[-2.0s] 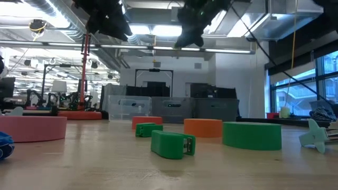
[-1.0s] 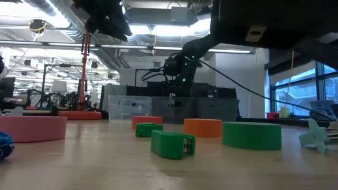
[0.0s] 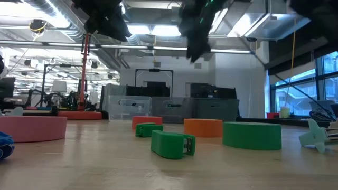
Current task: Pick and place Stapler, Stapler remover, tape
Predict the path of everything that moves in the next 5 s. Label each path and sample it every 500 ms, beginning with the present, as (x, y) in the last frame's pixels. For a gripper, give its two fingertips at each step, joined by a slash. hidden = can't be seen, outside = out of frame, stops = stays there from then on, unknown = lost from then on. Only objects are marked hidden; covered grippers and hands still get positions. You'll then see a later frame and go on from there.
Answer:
red tape roll: (147, 123) (147, 123) (147, 123) (147, 123) (144, 114) (148, 49) (135, 75) (131, 102) (131, 114) (131, 116) (132, 117)
robot's left gripper: (125, 41)/(130, 37) (123, 47)/(127, 42) (137, 89)/(142, 84) (140, 128)/(146, 125) (146, 119)/(147, 119) (149, 53)/(150, 52) (132, 76)/(133, 76) (131, 110)/(132, 110) (129, 115)/(132, 115) (131, 72)/(136, 67) (130, 30)/(133, 17)
robot's right gripper: (188, 58)/(192, 62) (242, 56)/(247, 58) (254, 63)/(261, 68) (252, 62)/(258, 67) (251, 62)/(258, 67) (247, 60)/(253, 65) (242, 57)/(248, 63) (242, 57)/(248, 63) (242, 57)/(248, 63) (242, 58)/(248, 63) (261, 56)/(268, 63)

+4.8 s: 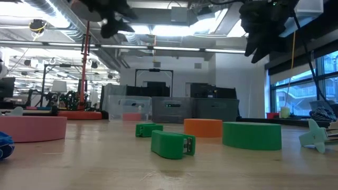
beige staple remover: (335, 129) (335, 129) (335, 129) (335, 129) (335, 129) (333, 126) (305, 101) (246, 74) (218, 79) hidden hidden
robot's left gripper: (135, 32)/(137, 21) (131, 19)/(130, 2) (111, 25)/(112, 15) (111, 25)/(113, 16) (111, 25)/(112, 17) (108, 31)/(109, 24) (107, 33)/(109, 26) (107, 33)/(109, 26) (109, 30)/(112, 23) stops
robot's right gripper: (246, 57)/(253, 63) (284, 45)/(292, 54) outside outside (336, 122)/outside outside (313, 91)/(313, 91) (241, 69)/(241, 69) (213, 88)/(213, 88) (214, 111)/(214, 111) (212, 107)/(215, 107)

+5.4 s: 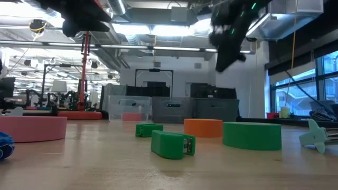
small green stapler: (149, 130) (149, 130) (149, 130) (149, 130) (151, 130) (153, 130) (160, 116) (169, 98) (178, 80) (176, 86) (170, 99)
robot's left gripper: (109, 30)/(111, 22) (111, 37)/(112, 27) (143, 65)/(147, 52) (139, 107)/(148, 96) (147, 103)/(153, 94) (142, 135)/(153, 124) (147, 140)/(150, 138) (171, 117)/(174, 114) (184, 80)/(186, 77) (170, 69)/(171, 68) (171, 97)/(172, 97)
robot's right gripper: (217, 72)/(219, 73) (258, 61)/(261, 63) (252, 60)/(255, 63) (251, 59)/(254, 63) (250, 58)/(252, 62) (249, 57)/(252, 61) (249, 57)/(252, 61) (249, 57)/(252, 61) (249, 57)/(252, 61) (247, 58)/(250, 61) (245, 58)/(248, 61)

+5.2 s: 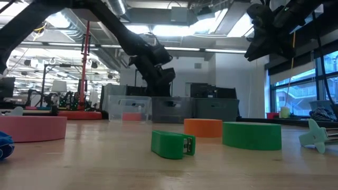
pink tape roll: (30, 129) (30, 129) (30, 129) (30, 129) (30, 129) (36, 118) (87, 75) (129, 78) (127, 102) (129, 109) (132, 110)
robot's left gripper: (171, 105)/(172, 104) (170, 102)/(175, 99) (130, 84)/(130, 74) (75, 82)/(51, 71) (72, 102)/(42, 95) (61, 139)/(41, 140) (99, 84)/(97, 84) (131, 78)/(131, 78) (129, 103)/(129, 103) (130, 109)/(131, 110) (135, 90)/(139, 87)

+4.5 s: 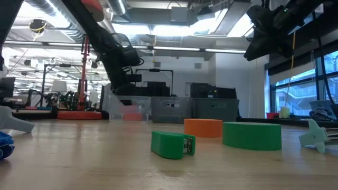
grey staple remover: (11, 120) (11, 120) (11, 120) (11, 120) (11, 120) (9, 121) (61, 88) (130, 41) (175, 15) (191, 10) (208, 5)
robot's left gripper: (130, 109)/(131, 110) (135, 90)/(139, 87) (102, 66)/(105, 53) (51, 64)/(51, 44) (14, 98)/(4, 83) (6, 129)/outside (17, 113)/(16, 112) (146, 52)/(146, 50) (177, 18)/(177, 16) (214, 6)/(213, 4) (216, 2)/outside
robot's right gripper: (245, 58)/(247, 60) (245, 58)/(248, 61) (245, 58)/(248, 61) (243, 56)/(246, 59) (242, 55)/(244, 58) (242, 55)/(245, 58) (242, 55)/(244, 58) (231, 40)/(233, 44) (218, 0)/(218, 5) outside/(214, 2) outside/(214, 2)

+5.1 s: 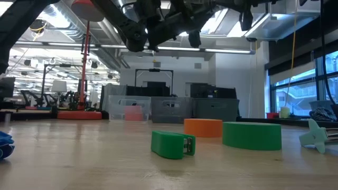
grey staple remover: (212, 4) (213, 8) (205, 17) (203, 15) (207, 10) (216, 7) (218, 7) (217, 6) (217, 6) (218, 6) (238, 17)
robot's left gripper: (216, 5)/(216, 3) (215, 14)/(214, 12) (205, 24)/(204, 22) (207, 23)/(206, 21) (216, 18)/(216, 16) (221, 13)/(221, 12) (220, 15)/(219, 13) (222, 12)/(222, 10) (222, 12)/(221, 10) (222, 17)/(221, 7) (213, 46)/(208, 25)
robot's right gripper: outside/(214, 2) outside outside outside outside/(214, 2) outside/(215, 0) outside/(229, 0) (220, 3)/(220, 8) (219, 3)/(219, 4) (219, 3)/(219, 3) (240, 25)/(240, 25)

